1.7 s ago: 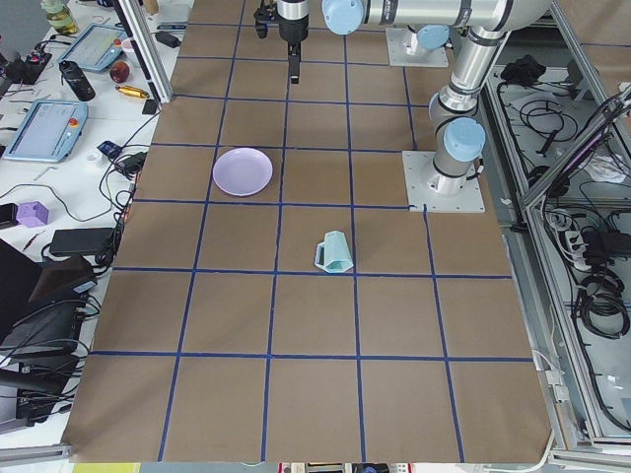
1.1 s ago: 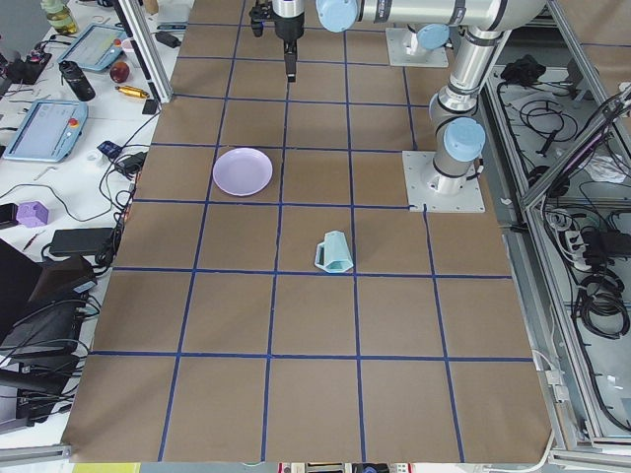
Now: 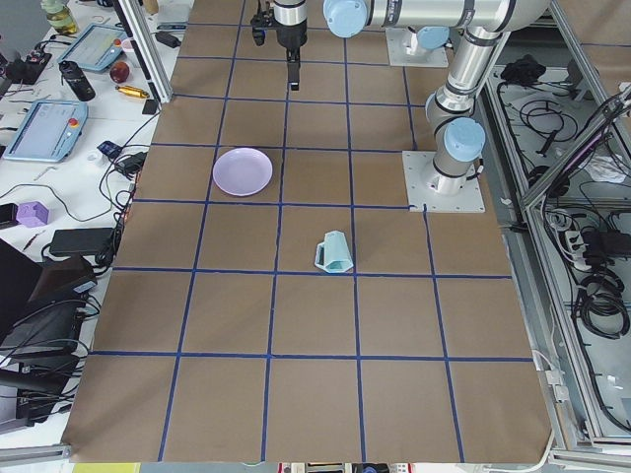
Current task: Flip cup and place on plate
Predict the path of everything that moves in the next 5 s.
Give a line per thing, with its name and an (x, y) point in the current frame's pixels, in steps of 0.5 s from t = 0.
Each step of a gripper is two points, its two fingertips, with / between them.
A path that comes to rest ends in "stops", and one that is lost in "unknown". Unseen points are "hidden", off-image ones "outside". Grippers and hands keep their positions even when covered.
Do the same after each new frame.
mint green faceted cup: (334, 252) (334, 252) (334, 252) (334, 252) (334, 252) hidden hidden hidden (330, 244) (321, 227) (311, 210)
robot's left gripper: (295, 89)/(295, 68) (297, 112)/(297, 89) (302, 149)/(302, 122) (309, 190)/(309, 160) (320, 228)/(320, 196) (329, 258)/(327, 227) (332, 272)/(329, 243) (335, 261)/(332, 236) (337, 244)/(336, 235) (336, 231)/(336, 230) (317, 205)/(317, 204)

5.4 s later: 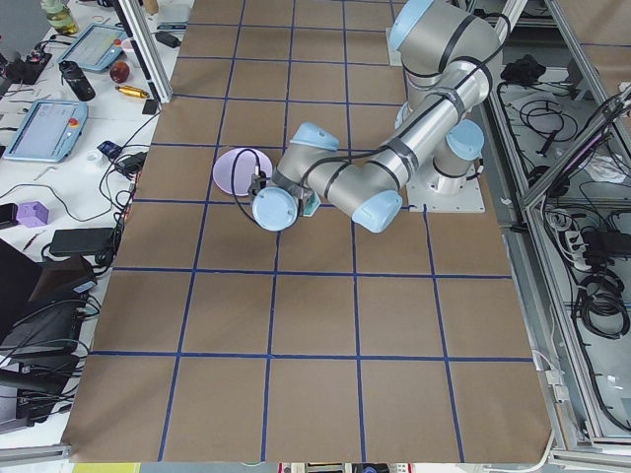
mint green faceted cup: (305, 198) (285, 184) (265, 171) (246, 157) (244, 159) stops
robot's left gripper: (301, 177)/(301, 176) (281, 149)/(282, 148) (263, 135)/(263, 134) (256, 143)/(257, 142) (256, 148)/(257, 148) (254, 154)/(255, 153) (250, 158)/(258, 148) (251, 138)/(268, 121) (269, 112)/(282, 93) (290, 92)/(295, 71) (302, 86)/(304, 66)

